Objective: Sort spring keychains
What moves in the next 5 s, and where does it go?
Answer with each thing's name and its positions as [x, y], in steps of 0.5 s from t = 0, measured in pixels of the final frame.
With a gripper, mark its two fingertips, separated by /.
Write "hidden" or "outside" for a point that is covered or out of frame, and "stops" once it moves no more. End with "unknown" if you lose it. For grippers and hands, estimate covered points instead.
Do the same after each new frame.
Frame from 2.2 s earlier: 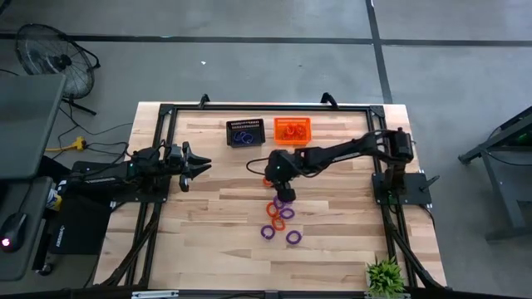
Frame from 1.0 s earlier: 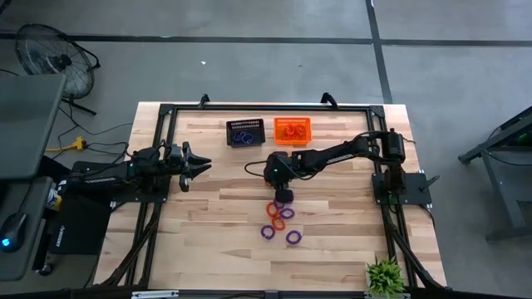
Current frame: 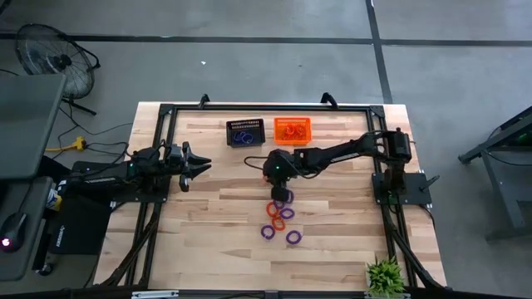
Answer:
red spring keychain: [268, 176] [269, 150] hidden hidden hidden hidden [293, 130] stops
robot's right gripper: [267, 181]/[267, 180] [268, 154]/[269, 152] [282, 125]/[283, 124] [292, 121]/[294, 120] [292, 123]/[295, 122] [286, 137]/[288, 134] [279, 171]/[278, 165] [277, 176]/[278, 171] [273, 187]/[280, 181] [273, 190]/[279, 184] [275, 191]/[281, 186]

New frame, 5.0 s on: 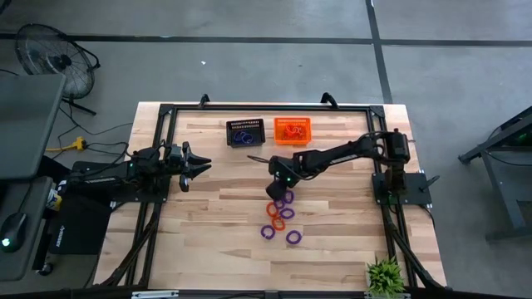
purple spring keychain: hidden hidden hidden hidden [260, 170] [250, 153] [247, 140] [245, 131] stops
robot's right gripper: [275, 191]/[281, 186] [280, 190]/[282, 183] [280, 190]/[281, 186] [278, 188]/[278, 187] [257, 175]/[258, 174] [243, 132]/[244, 131] [240, 127]/[240, 126] [246, 132]/[247, 131] [246, 133]/[249, 132] [241, 140]/[244, 137] [250, 163]/[252, 159]

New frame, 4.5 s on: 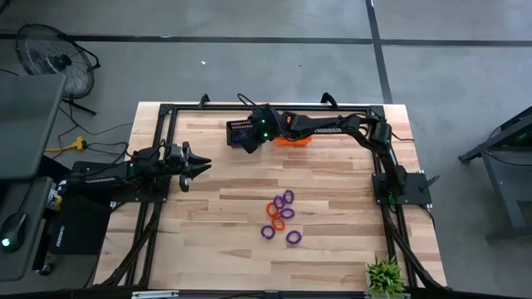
robot's right gripper: [241, 140]/[244, 137] [250, 163]/[252, 159] [283, 186]/[282, 181] [290, 194]/[290, 188] [296, 196]/[297, 190] [290, 191]/[294, 187] [292, 196]/[296, 192] [291, 195]/[296, 192] [296, 195]/[298, 192] [295, 192]/[295, 191] [278, 182]/[279, 182]

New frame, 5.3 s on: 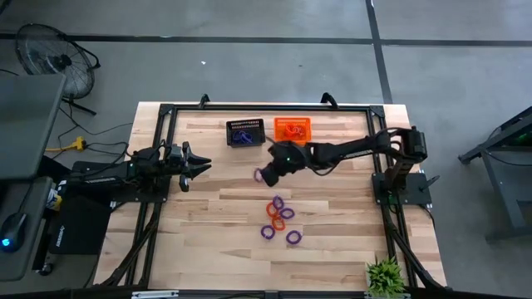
purple spring keychain: [259, 175] [249, 144] [249, 123] hidden hidden hidden hidden hidden [254, 134] stops
robot's right gripper: [260, 171]/[260, 171] [251, 139]/[251, 139] [249, 119]/[249, 119] [251, 128]/[251, 128] [251, 131]/[253, 129] [249, 132]/[254, 128] [245, 150]/[247, 145] [266, 178]/[266, 172] [275, 191]/[273, 184] [291, 197]/[293, 190] [281, 198]/[286, 194]

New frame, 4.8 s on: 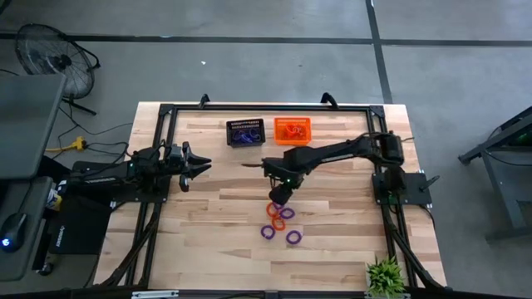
purple spring keychain: [278, 202] [278, 202] hidden hidden hidden hidden hidden [274, 191] [262, 164] [249, 137] [242, 121]
robot's right gripper: [285, 195]/[289, 190] [280, 199]/[285, 196] [278, 200]/[283, 196] [278, 201]/[283, 197] [281, 202]/[285, 196] [282, 197]/[284, 193] [281, 195]/[281, 194] [276, 187]/[276, 187] [254, 162]/[254, 161] [250, 125]/[250, 125] [246, 117]/[247, 117]

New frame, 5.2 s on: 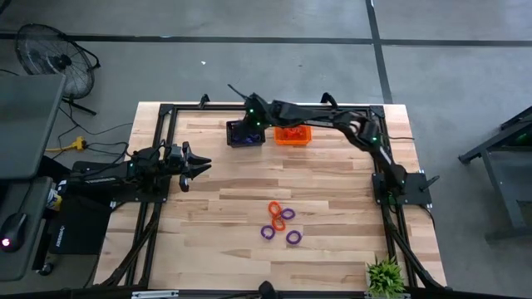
robot's right gripper: [245, 124]/[245, 124] [244, 131]/[246, 129] [239, 134]/[244, 130] [245, 133]/[248, 128] [271, 152]/[273, 145] [271, 171]/[271, 164] [277, 194]/[276, 186] [277, 200]/[276, 193] [275, 203]/[276, 196] stops

